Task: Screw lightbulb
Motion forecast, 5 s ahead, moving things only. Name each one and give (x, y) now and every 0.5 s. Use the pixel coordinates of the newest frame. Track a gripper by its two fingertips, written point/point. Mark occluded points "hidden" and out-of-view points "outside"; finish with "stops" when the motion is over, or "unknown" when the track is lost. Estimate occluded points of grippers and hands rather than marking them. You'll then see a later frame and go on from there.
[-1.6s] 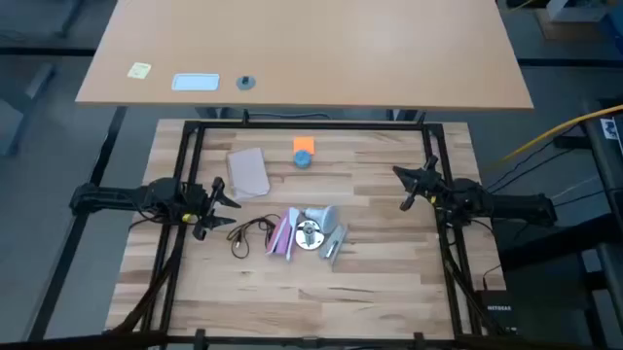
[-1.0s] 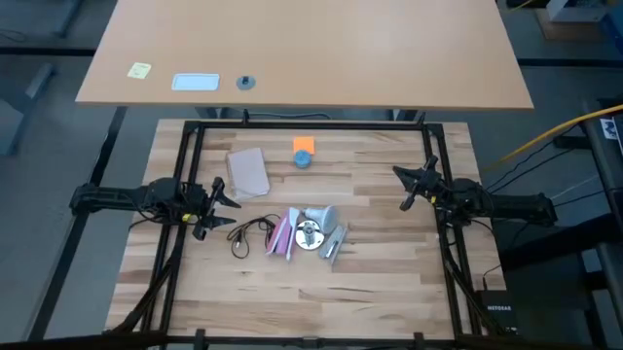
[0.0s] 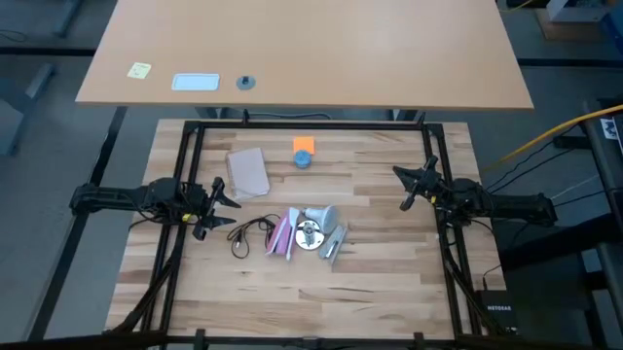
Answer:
pink and white stapler: (283, 234) (283, 234) (283, 234) (283, 234) (283, 234) (283, 234) (284, 236) (289, 235) (292, 234) (298, 233) (302, 209)
round chrome lamp socket base: (310, 234) (310, 234) (310, 234) (310, 234) (310, 234) (310, 234) (310, 234) (316, 233) (320, 231) stops
bundled black power cord: (251, 233) (251, 233) (251, 233) (251, 233) (251, 233) (251, 233) (251, 233) (258, 231) (262, 228) (267, 230) (270, 230)
robot's left gripper: (241, 208)/(237, 221) (241, 204)/(237, 217) (210, 183)/(206, 198) (222, 160)/(219, 169) (264, 193)/(268, 199) (270, 229)/(276, 232) (270, 244)/(277, 246) (279, 241)/(286, 243) (285, 233)/(291, 234) (294, 236)/(298, 236) (299, 220)/(302, 219)

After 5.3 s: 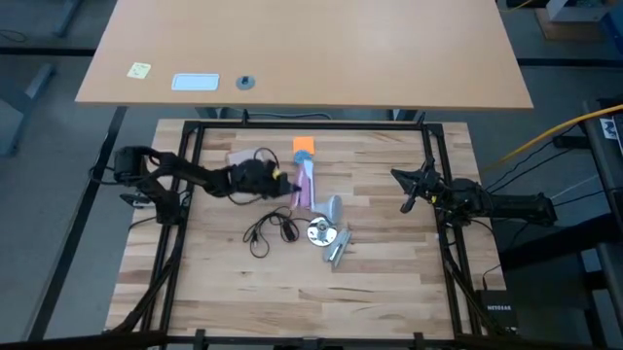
pink and white stapler: (303, 186) (281, 162) (280, 163) (287, 163) stops
robot's left gripper: (297, 189)/(300, 188) (275, 168)/(280, 166) (269, 170)/(278, 169) (277, 161)/(285, 158) (285, 162)/(290, 160) (293, 160)/(296, 161) (297, 162)/(299, 168) (296, 167)/(299, 176) (296, 172)/(299, 180) stops
robot's right gripper: (391, 172)/(391, 171) (391, 172)/(391, 171) (391, 172)/(391, 171) (389, 175)/(393, 168) (380, 204)/(380, 193) (369, 211)/(368, 202) (348, 232)/(345, 224) (341, 254)/(337, 246) (346, 253)/(344, 245) (358, 245)/(356, 237) (388, 197)/(389, 189)

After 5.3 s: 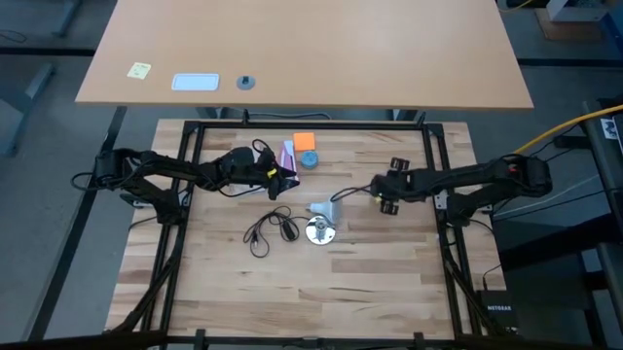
white lightbulb: (328, 209) (328, 209) (328, 209) (328, 209) (326, 208) (323, 207) (324, 203) (326, 199) (327, 195) (326, 202) (324, 204)
robot's left gripper: (296, 175)/(300, 183) (297, 178)/(299, 188) (305, 186)/(307, 199) (319, 189)/(318, 203) (317, 197)/(315, 210) (314, 202)/(312, 215) (313, 204)/(313, 212) (321, 187)/(321, 195) (326, 200)/(324, 208) (326, 205)/(324, 214) (327, 208)/(324, 217)
robot's right gripper: (384, 189)/(386, 181) (366, 188)/(368, 180) (354, 196)/(354, 187) (355, 212)/(355, 204) (335, 215)/(336, 206) (324, 212)/(325, 203) (324, 205)/(325, 197) (349, 179)/(351, 170) (344, 190)/(346, 181) (337, 209)/(338, 199) (335, 206)/(337, 197)

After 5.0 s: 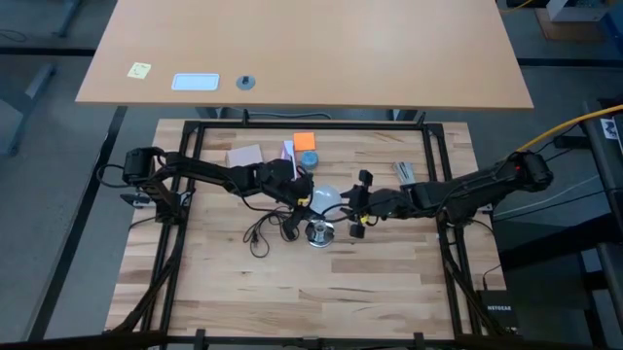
white lightbulb: (324, 204) (319, 203) (292, 194) (265, 186) (273, 192) (299, 208) (313, 215) (314, 215) (316, 218) stops
robot's left gripper: (327, 208)/(324, 217) (319, 209)/(318, 218) (301, 190)/(300, 199) (266, 188)/(268, 196) (280, 195)/(283, 204) (315, 211)/(318, 221) (322, 216)/(324, 227) stops
robot's right gripper: (335, 206)/(337, 197) (347, 206)/(348, 196) (369, 191)/(371, 181) (381, 189)/(382, 179) (360, 202)/(362, 193) (346, 211)/(347, 202) (345, 199)/(347, 190) (345, 198)/(347, 189) (345, 199)/(347, 189) (345, 198)/(347, 189) (334, 207)/(335, 197)

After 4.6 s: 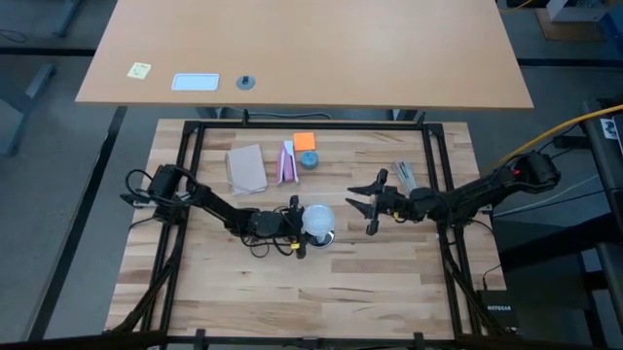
robot's right gripper: (345, 199)/(347, 189) (332, 206)/(333, 196) (329, 203)/(331, 194) (328, 206)/(330, 196) (325, 204)/(327, 195) (321, 209)/(323, 199) stops

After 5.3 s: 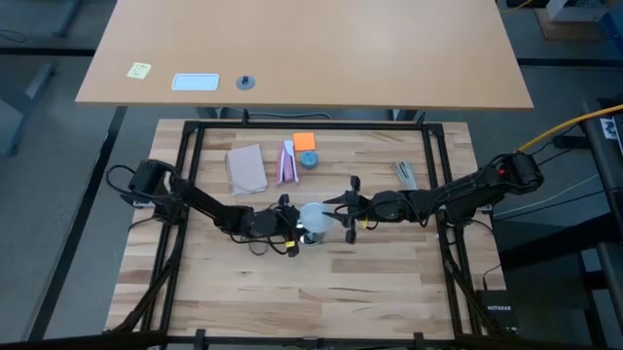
robot's left gripper: (314, 217)/(316, 228) (313, 217)/(315, 228) (313, 214)/(316, 224) (313, 217)/(316, 228) (310, 215)/(313, 226) (300, 216)/(302, 225) (306, 219)/(308, 228) (312, 216)/(314, 226) stops
robot's right gripper: (323, 213)/(324, 203) (322, 213)/(323, 203) (317, 212)/(319, 202) (312, 216)/(313, 206) (313, 214)/(314, 204) (313, 214)/(314, 204) (312, 214)/(314, 204) (313, 215)/(314, 205) (313, 215)/(315, 206) (313, 214)/(314, 205) (328, 198)/(331, 188)

